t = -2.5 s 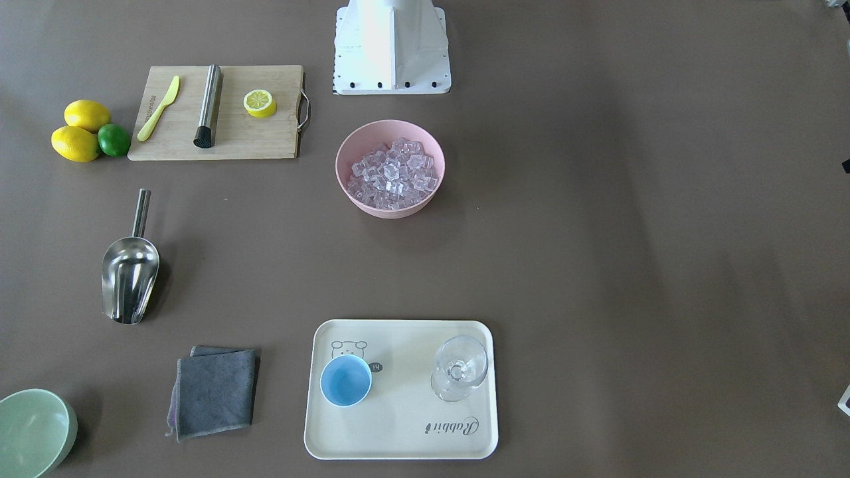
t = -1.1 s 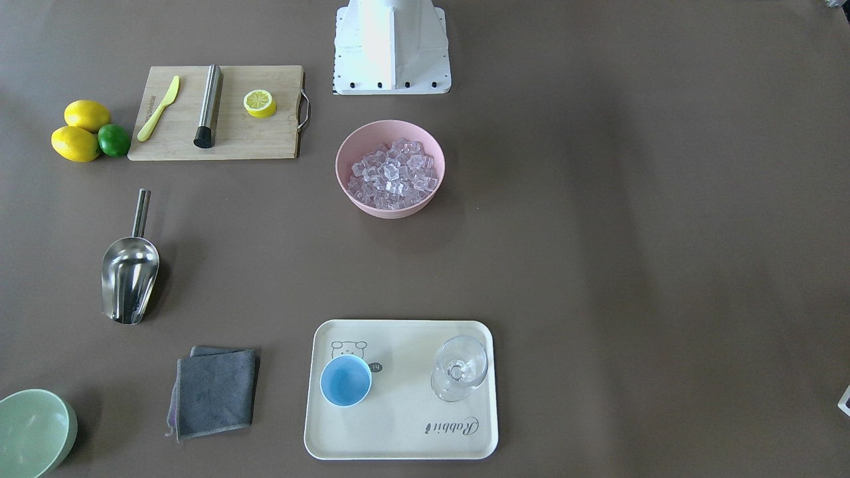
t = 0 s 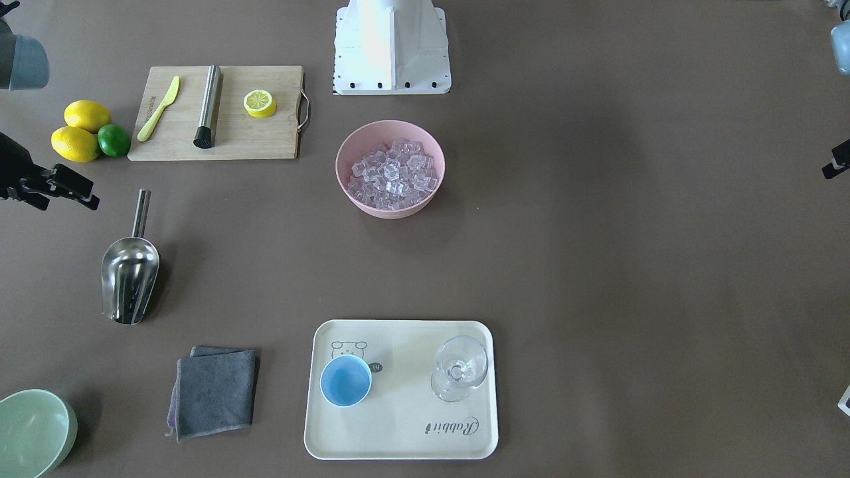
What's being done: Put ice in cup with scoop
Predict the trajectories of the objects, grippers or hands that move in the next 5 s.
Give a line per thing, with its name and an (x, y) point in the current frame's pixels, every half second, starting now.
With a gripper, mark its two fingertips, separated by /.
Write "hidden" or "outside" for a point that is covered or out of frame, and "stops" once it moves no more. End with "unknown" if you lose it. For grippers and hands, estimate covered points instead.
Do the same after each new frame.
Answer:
metal scoop: (131, 270) (131, 270) (131, 270) (129, 267) (127, 265) (133, 257) (162, 233) (192, 209) (225, 180) (254, 158) (276, 149)
robot's left gripper: outside/(825, 169) (832, 188)/(786, 182) (793, 199)/(748, 187) (721, 207)/(678, 183) (608, 197)/(576, 162) (544, 185)/(522, 144) (509, 177)/(494, 135) (495, 191)/(481, 151) (471, 194)/(463, 156) (453, 193)/(448, 156) (443, 205)/(438, 168)
robot's right gripper: (88, 207)/(41, 207) (149, 202)/(102, 203) (168, 210)/(121, 211) (169, 216)/(130, 217) (154, 215)/(143, 215) (145, 193)/(133, 195) (148, 189)/(137, 196) (146, 154)/(139, 163) (144, 143)/(140, 154) (172, 146)/(170, 158) (215, 128)/(215, 140)

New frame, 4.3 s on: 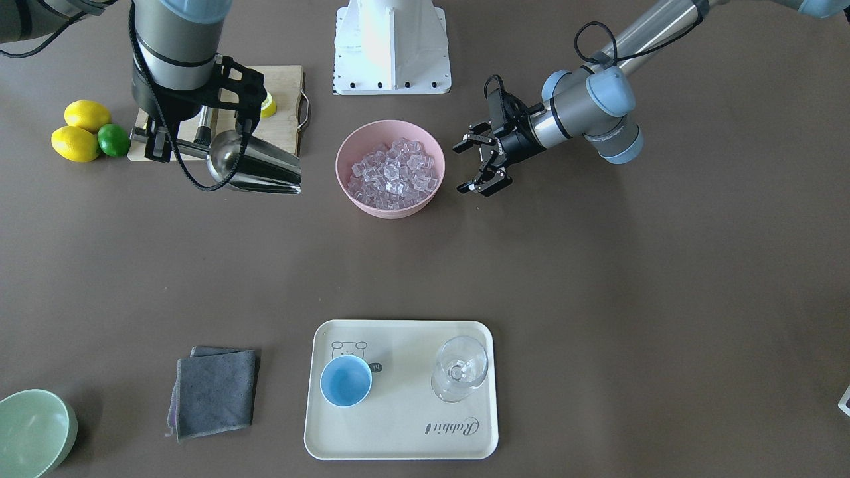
metal scoop: (247, 161) (269, 152) (290, 142) (309, 141) (323, 151) (337, 162) (344, 165) (350, 168) (349, 172) (346, 176) (347, 179)
robot's left gripper: (457, 191)/(451, 154) (446, 202)/(441, 165) (438, 208)/(432, 170) (435, 207)/(429, 169) (434, 208)/(428, 170) (433, 207)/(428, 169) (433, 207)/(428, 169) (433, 207)/(428, 169) (434, 207)/(429, 169) (434, 207)/(429, 169) (428, 211)/(422, 173)
robot's right gripper: (162, 147)/(160, 159) (201, 135)/(201, 147) (229, 121)/(229, 133) (241, 125)/(241, 136) (257, 132)/(257, 143) (268, 139)/(268, 150) (281, 145)/(280, 155) (288, 155)/(286, 164) (281, 160)/(279, 169) stops

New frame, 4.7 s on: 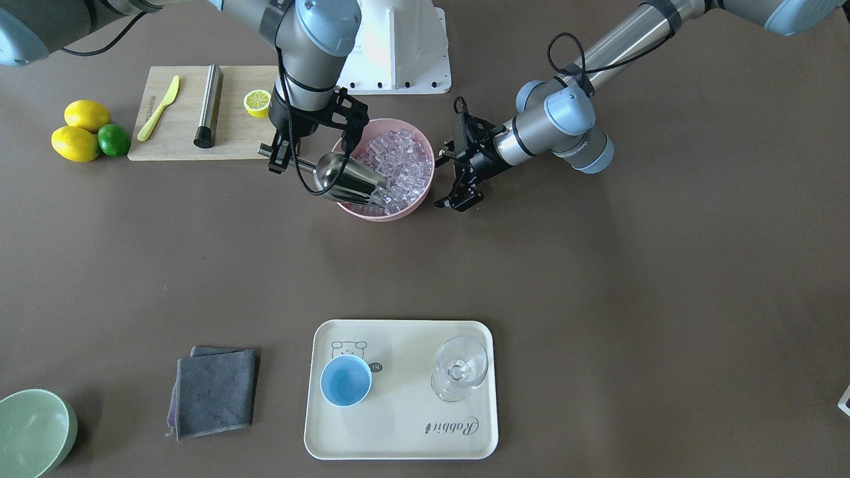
metal scoop: (345, 178) (349, 180) (353, 182) (359, 180) (365, 175) (366, 167) (359, 161) (341, 167) (324, 173) (304, 187) (287, 220)
clear ice cubes: (381, 195) (385, 197) (388, 200) (393, 197) (399, 192) (401, 185) (391, 178) (357, 179) (323, 179) (296, 189) (281, 218)
robot's left gripper: (433, 208)/(427, 170) (425, 214)/(419, 175) (431, 220)/(425, 180) (433, 219)/(427, 179) (434, 219)/(428, 179) (438, 219)/(433, 178) (441, 218)/(435, 177) (459, 210)/(451, 169) (524, 216)/(505, 175) (617, 246)/(582, 209) (703, 248)/(659, 217)
robot's right gripper: (280, 163)/(277, 171) (281, 163)/(277, 172) (289, 168)/(285, 176) (296, 166)/(291, 174) (305, 162)/(300, 169) (307, 155)/(302, 163) (300, 136)/(295, 144) (291, 145)/(281, 152) (285, 163)/(275, 170) (267, 174)/(256, 181) (233, 195)/(221, 201)

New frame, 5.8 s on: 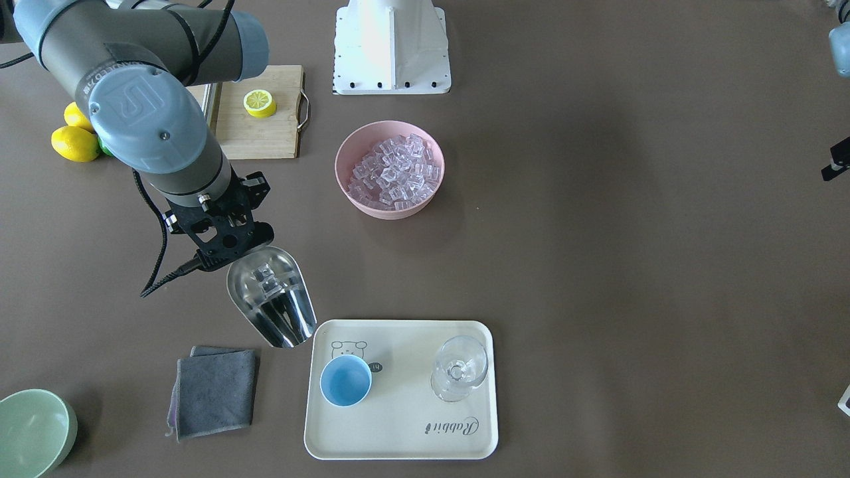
metal scoop: (268, 289) (278, 302) (287, 314) (291, 324) (233, 312) (174, 299) (117, 289) (65, 287) (14, 286) stops
clear ice cubes: (267, 281) (284, 304) (304, 331) (344, 381) (348, 382) stops
robot's left gripper: outside/(803, 180) outside outside outside stops
robot's right gripper: (238, 216)/(226, 222) (248, 221)/(235, 228) (251, 234)/(238, 240) (257, 239)/(244, 246) (251, 239)/(238, 246) (173, 234)/(159, 241) (94, 207)/(79, 211) (47, 205)/(32, 207) (36, 221)/(22, 219) (37, 233)/(24, 232) (50, 227)/(38, 225)

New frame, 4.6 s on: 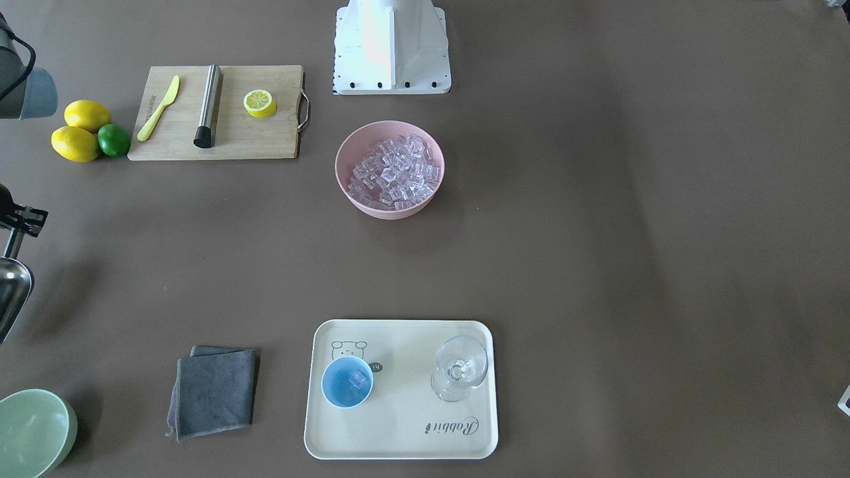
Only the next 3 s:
metal scoop: (4, 288) (11, 284) (19, 279) (25, 275) stops
robot's right gripper: (37, 233)/(25, 232) (53, 225)/(42, 223) (61, 220)/(49, 218) (80, 217)/(38, 212) (60, 216)/(8, 212) outside outside

